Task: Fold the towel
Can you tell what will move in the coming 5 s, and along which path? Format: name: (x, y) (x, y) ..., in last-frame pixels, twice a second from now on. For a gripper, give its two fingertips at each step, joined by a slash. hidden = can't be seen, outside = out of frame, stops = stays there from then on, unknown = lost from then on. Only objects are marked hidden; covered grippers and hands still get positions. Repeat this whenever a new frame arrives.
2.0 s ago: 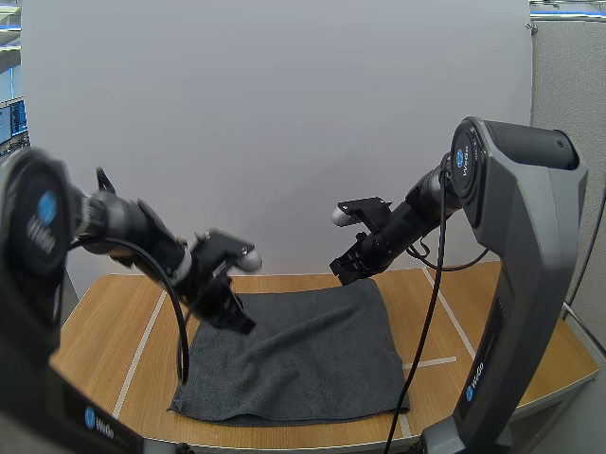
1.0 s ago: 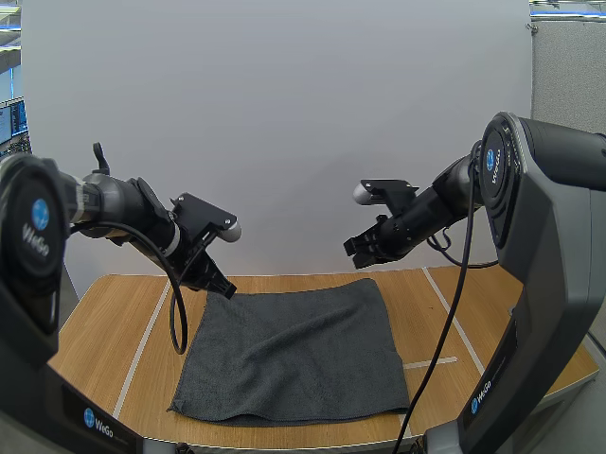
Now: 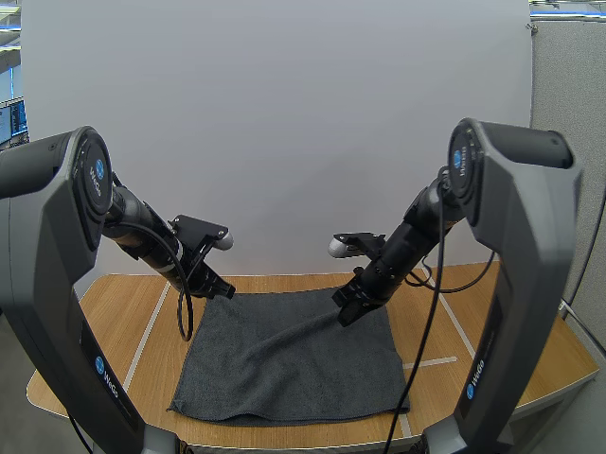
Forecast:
robot's left gripper: (212, 297)/(212, 297) (223, 297)/(223, 297) (246, 310)/(246, 310) (244, 309)/(244, 309) (242, 307)/(242, 307) (236, 257)/(236, 257) (222, 216)/(222, 216) (221, 212)/(221, 212) (221, 215)/(221, 215) (219, 219)/(219, 219) (218, 219)/(218, 219)
robot's right gripper: (338, 321)/(338, 321) (341, 345)/(341, 345) (350, 376)/(350, 376) (362, 394)/(362, 394) (367, 397)/(367, 397) (355, 328)/(355, 328) (376, 291)/(376, 291) (388, 271)/(398, 272) (375, 272)/(399, 275) (354, 283)/(376, 285) (356, 287)/(377, 288)

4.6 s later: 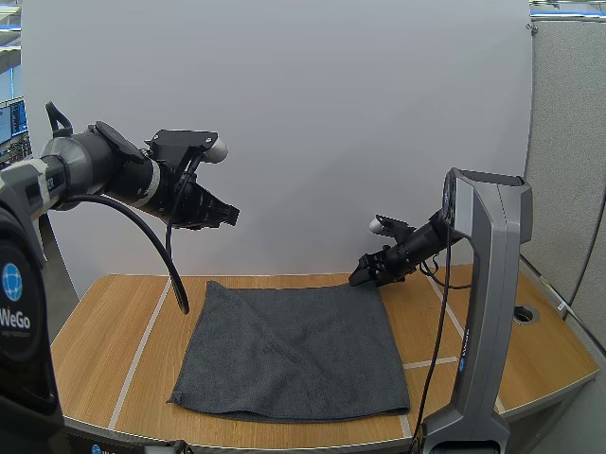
dark gray towel: (292, 354) (292, 353) (293, 352) (295, 349) (290, 347) (276, 354) (261, 356) (255, 351) (248, 350) stops
robot's left gripper: (218, 219)/(218, 219) (218, 219)/(218, 219) (218, 220)/(218, 220) (210, 189)/(210, 189) (166, 167)/(166, 167) (142, 149)/(142, 149) (130, 195)/(130, 195) (127, 201)/(127, 201) (126, 208)/(126, 208) stops
robot's right gripper: (354, 283)/(376, 285) (358, 288)/(377, 289) (366, 290)/(366, 290) (359, 257)/(360, 257) (316, 257)/(316, 257) (264, 271)/(264, 271) (236, 273)/(237, 273) (226, 268)/(226, 268) (212, 277)/(213, 277) (217, 280)/(218, 280) (208, 286)/(231, 281)

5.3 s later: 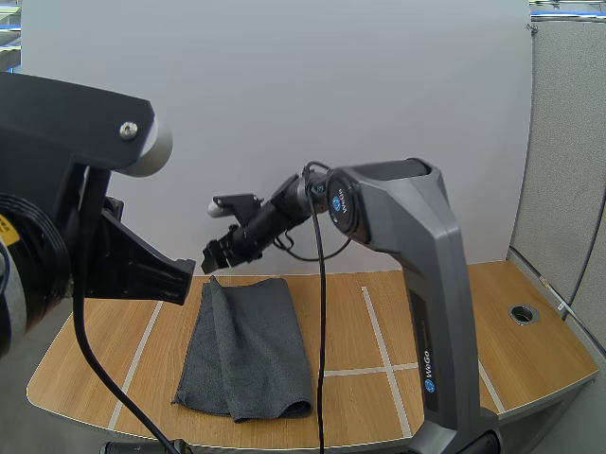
robot's left gripper: (118, 212)/(118, 212) (151, 292)/(151, 292) (180, 325)/(180, 325) (189, 322)/(189, 322) (203, 329)/(203, 329) (205, 350)/(205, 350) (207, 364)/(218, 366) (199, 378)/(233, 372) (210, 391)/(243, 383) (217, 394)/(249, 383) (229, 390)/(261, 383)
robot's right gripper: (206, 269)/(232, 263) (261, 254)/(264, 253) (288, 238)/(288, 238) (311, 231)/(311, 231) (352, 224)/(352, 224) (360, 232)/(360, 232) (360, 233)/(360, 233) (356, 234)/(356, 234) stops

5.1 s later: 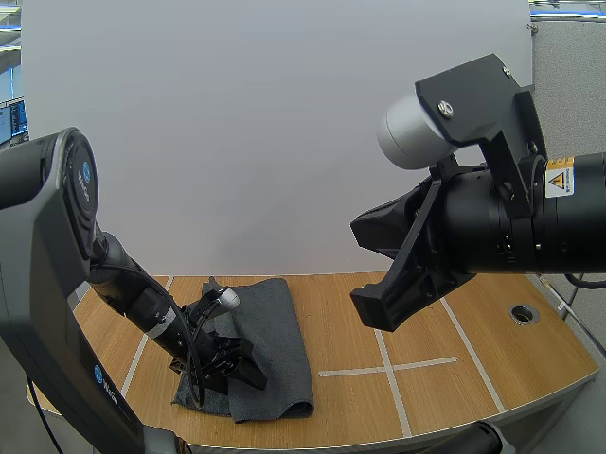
robot's left gripper: (229, 389)/(260, 383) (242, 388)/(243, 388) (223, 362)/(223, 362) (189, 356)/(189, 356) (191, 364)/(191, 364) (178, 364)/(205, 363) (164, 279)/(195, 278) (177, 283)/(205, 275) (197, 295)/(223, 288) stops
robot's right gripper: (352, 234)/(352, 234) (352, 234)/(352, 234) (353, 234)/(353, 234) (353, 234)/(353, 234) (352, 234)/(352, 234) (352, 234)/(352, 234) (300, 274)/(300, 274) (277, 342)/(277, 342) (272, 358)/(272, 358) (258, 386)/(258, 386) (271, 392)/(271, 392)

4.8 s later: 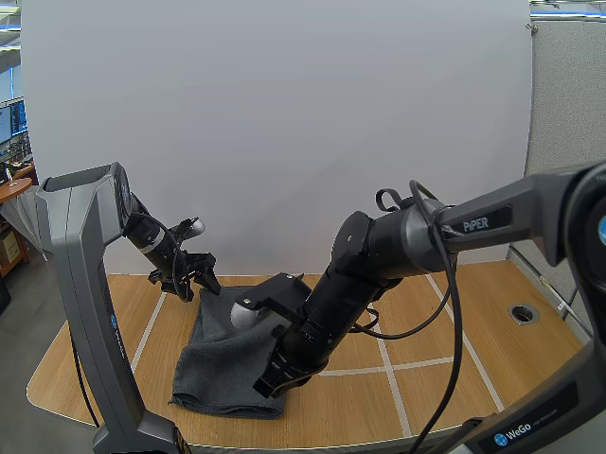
robot's left gripper: (196, 296)/(222, 289) (196, 296)/(222, 289) (197, 294)/(220, 289) (203, 299)/(217, 296) (211, 293)/(213, 293) (209, 285)/(209, 285) (214, 272)/(214, 271) (203, 274)/(226, 270) (201, 241)/(227, 237) (206, 196)/(239, 191) (181, 156)/(230, 162)
robot's right gripper: (268, 392)/(268, 392) (267, 398)/(267, 398) (263, 406)/(263, 406) (263, 406)/(263, 406) (263, 406)/(263, 406) (263, 406)/(263, 406) (263, 406)/(263, 406) (263, 406)/(263, 406) (263, 365)/(263, 365) (315, 298)/(315, 298) (315, 289)/(316, 289)

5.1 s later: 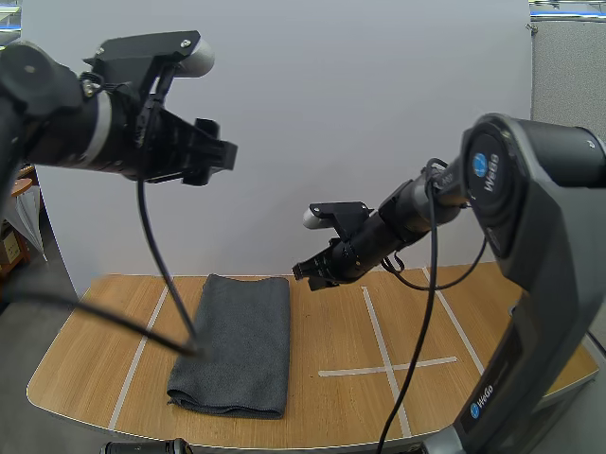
dark gray towel: (236, 348) (236, 348) (236, 348) (236, 348) (243, 345) (259, 342) (288, 345) (312, 354) (319, 356) stops
robot's left gripper: (164, 153)/(217, 162) (128, 157)/(194, 169) (135, 217)/(197, 229) (132, 219)/(194, 231) (133, 220)/(195, 232) (134, 224)/(196, 236) (149, 266)/(206, 276) (156, 262)/(213, 274) (160, 259)/(216, 273) (171, 304)/(219, 312) (194, 343)/(230, 340)
robot's right gripper: (311, 286)/(316, 285) (290, 283)/(309, 283) (278, 285)/(303, 287) (263, 291)/(289, 290) (280, 289)/(281, 289) (309, 290)/(310, 290) (378, 314)/(379, 314) (402, 356)/(403, 356) (394, 343)/(415, 340) (386, 304)/(416, 296) (402, 298)/(433, 290)

